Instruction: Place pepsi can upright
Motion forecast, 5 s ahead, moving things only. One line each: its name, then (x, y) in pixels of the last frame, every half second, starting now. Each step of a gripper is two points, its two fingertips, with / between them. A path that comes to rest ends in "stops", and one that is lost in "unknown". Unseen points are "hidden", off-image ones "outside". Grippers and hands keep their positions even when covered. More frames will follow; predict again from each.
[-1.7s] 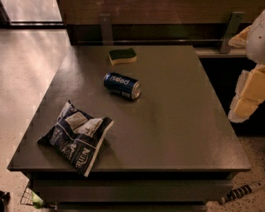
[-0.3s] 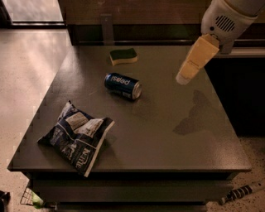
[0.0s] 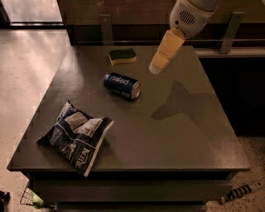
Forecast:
robot gripper: (154, 71)/(171, 41) (134, 71)/(152, 46) (123, 74)/(146, 49) (117, 79)/(147, 52) (110, 83)/(147, 55) (110, 89)/(147, 61) (111, 93)/(147, 65) (112, 95)/(146, 67) (111, 95)/(144, 67) (112, 94)/(141, 68) (115, 93)/(134, 74)

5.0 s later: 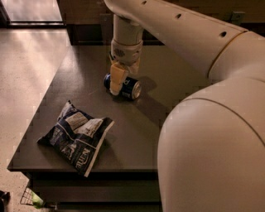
blue pepsi can: (122, 86) (123, 84) (124, 82) (125, 81) (126, 79) (135, 70) (133, 65) (127, 65) (122, 69) (116, 72) (114, 74)
robot gripper: (115, 93)/(134, 74) (117, 90)/(130, 74) (119, 89)/(129, 74) (120, 87)/(130, 72) (120, 86)/(130, 71) (130, 77)/(137, 64) (128, 73)/(134, 59) (123, 72)/(128, 58) (117, 76)/(123, 61) (111, 80)/(117, 65) (110, 81)/(116, 67)

